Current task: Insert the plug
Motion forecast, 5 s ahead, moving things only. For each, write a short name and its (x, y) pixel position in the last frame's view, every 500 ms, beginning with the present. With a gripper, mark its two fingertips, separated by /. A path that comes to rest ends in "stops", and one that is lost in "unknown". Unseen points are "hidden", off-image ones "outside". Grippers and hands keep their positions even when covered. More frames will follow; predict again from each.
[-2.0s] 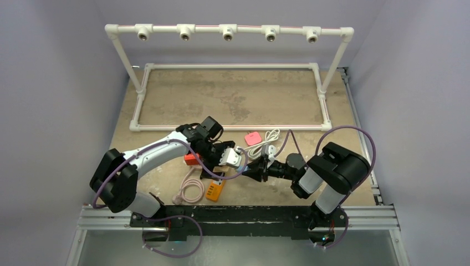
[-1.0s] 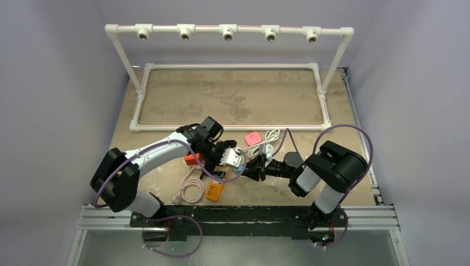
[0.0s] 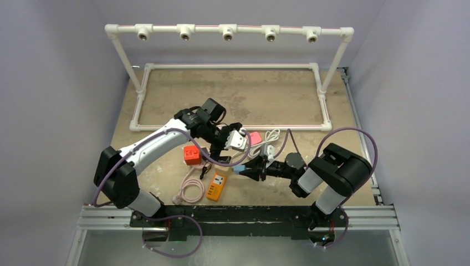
robot's left gripper: (236, 144)/(230, 165) (233, 160)/(226, 177) (228, 161)/(224, 173) (226, 159)/(223, 171) (226, 159)/(223, 171) (227, 160)/(223, 171) (226, 159)/(223, 171) (227, 159)/(224, 171) (226, 160)/(223, 171) stops
robot's right gripper: (240, 172)/(241, 168) (241, 174)/(242, 170) (241, 174)/(242, 170) (240, 172)/(241, 167) (238, 168)/(239, 163) (237, 168)/(238, 163) (237, 169)/(238, 165) (236, 169)/(237, 164) (235, 169)/(236, 165) (234, 170)/(234, 165) (230, 169)/(231, 165)

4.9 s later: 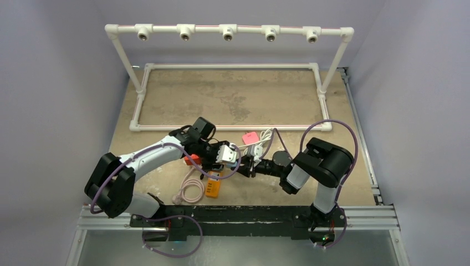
light blue plug: (232, 165) (231, 166) (225, 170) (225, 171) (226, 170) (226, 170) (224, 171) (223, 171) (240, 174) (259, 179) (276, 182)
orange power strip: (214, 181) (209, 183) (206, 189) (207, 189) (208, 189) (208, 188) (207, 189) (206, 188) (221, 189) (238, 189) (252, 190)
bundled white cable: (260, 143) (258, 143) (253, 144) (254, 144) (255, 144) (255, 144) (254, 144) (253, 144) (268, 145) (284, 146) (298, 147)
robot's left gripper: (224, 161)/(222, 172) (222, 163)/(219, 174) (217, 161)/(210, 181) (215, 162)/(208, 179) (214, 161)/(208, 177) (213, 166)/(209, 177) (213, 167)/(209, 177) (212, 167)/(209, 178) (224, 167)/(219, 177) (243, 171)/(237, 181) (269, 173)/(261, 183)
robot's right gripper: (231, 169)/(232, 165) (227, 170)/(228, 166) (224, 175)/(225, 170) (225, 174)/(225, 169) (227, 176)/(227, 171) (226, 176)/(227, 171) (224, 176)/(225, 171) (223, 175)/(224, 171) (230, 163)/(239, 142) (253, 131)/(272, 129) (275, 122)/(295, 126)

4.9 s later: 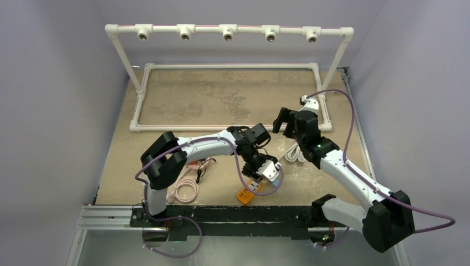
pink plug adapter: hidden hidden (245, 140) (242, 142) (240, 142) (239, 142) (238, 143) (236, 144) (232, 143) (232, 143) (227, 142)
robot's left gripper: (266, 173)/(259, 182) (264, 149)/(254, 170) (202, 111)/(211, 132) (185, 104)/(200, 121) (185, 109)/(200, 126) (189, 112)/(201, 131) (193, 117)/(201, 140) (193, 117)/(201, 140) (193, 118)/(201, 141) (192, 118)/(201, 141) (197, 120)/(201, 145)
robot's right gripper: (274, 122)/(294, 126) (271, 121)/(291, 125) (239, 139)/(258, 136) (236, 144)/(254, 138) (235, 142)/(251, 137) (236, 140)/(248, 137) (232, 136)/(249, 131) (232, 152)/(251, 149) (225, 142)/(243, 140) (230, 142)/(241, 140) (219, 142)/(230, 137)

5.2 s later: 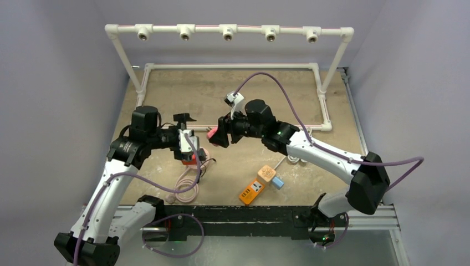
pink plug adapter: (214, 135) (208, 142) (202, 149) (206, 145) (212, 141) (213, 136) (214, 132) (209, 130) (203, 129) stops
robot's left gripper: (197, 123)/(199, 148) (199, 138)/(195, 161) (201, 147)/(198, 155) (201, 152)/(200, 154) (210, 143)/(210, 145) (214, 135)/(215, 137) (207, 117)/(212, 141) (199, 119)/(204, 145) (200, 116)/(204, 141) (201, 121)/(202, 137) (202, 120)/(204, 136)
robot's right gripper: (211, 139)/(220, 132) (204, 151)/(207, 143) (199, 152)/(202, 144) (200, 154)/(202, 147) (220, 132)/(223, 115) (219, 132)/(221, 124) (216, 129)/(216, 129) (210, 120)/(210, 120) (205, 124)/(205, 123) (204, 124)/(204, 124) (199, 130)/(203, 125)

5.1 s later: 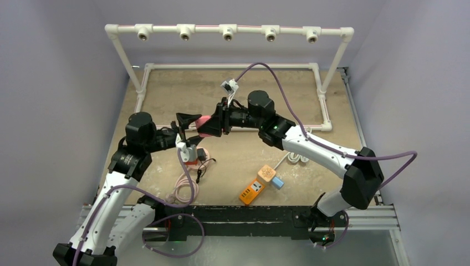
pink plug adapter: (205, 126) (209, 126) (238, 122) (242, 122) (246, 118) (251, 116) (250, 121) (247, 130) (243, 136) (237, 141) hidden
red cube socket: (189, 155) (189, 155) (190, 155) (192, 154) (203, 150) (219, 146) (225, 146) (225, 146) (222, 149) (217, 155) (215, 158)
coiled pink cable: (184, 190) (184, 190) (184, 190) (187, 189) (203, 184) (230, 177) (240, 176) (240, 176) (240, 177) stops
black power adapter: (201, 155) (201, 155) (201, 155) (203, 153) (213, 146) (227, 139) (233, 138) (233, 138) (230, 141) (224, 146) hidden
robot's left gripper: (203, 119)/(205, 135) (205, 119)/(207, 145) (196, 141)/(195, 164) (189, 147)/(189, 163) (200, 146)/(203, 156) (215, 138)/(222, 145) (209, 156)/(224, 165) (211, 130)/(224, 140) (198, 124)/(211, 134) (199, 144)/(208, 155) (197, 149)/(204, 162)
robot's right gripper: (199, 130)/(202, 126) (203, 129)/(204, 128) (232, 124)/(234, 123) (235, 126)/(237, 125) (239, 122)/(241, 121) (245, 117)/(247, 116) (244, 121)/(246, 120) (245, 133)/(247, 132) (236, 138)/(238, 137) (229, 146)/(231, 145) (232, 137)/(234, 135)

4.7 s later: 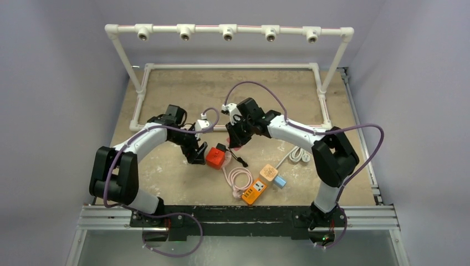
robot's left gripper: (200, 150)/(205, 163) (192, 137)/(201, 147) (177, 136)/(188, 137) (167, 136)/(180, 136) (165, 138)/(179, 139) (164, 138)/(178, 139) stops
robot's right gripper: (231, 146)/(232, 144) (226, 136)/(228, 134) (218, 155)/(220, 153) stops

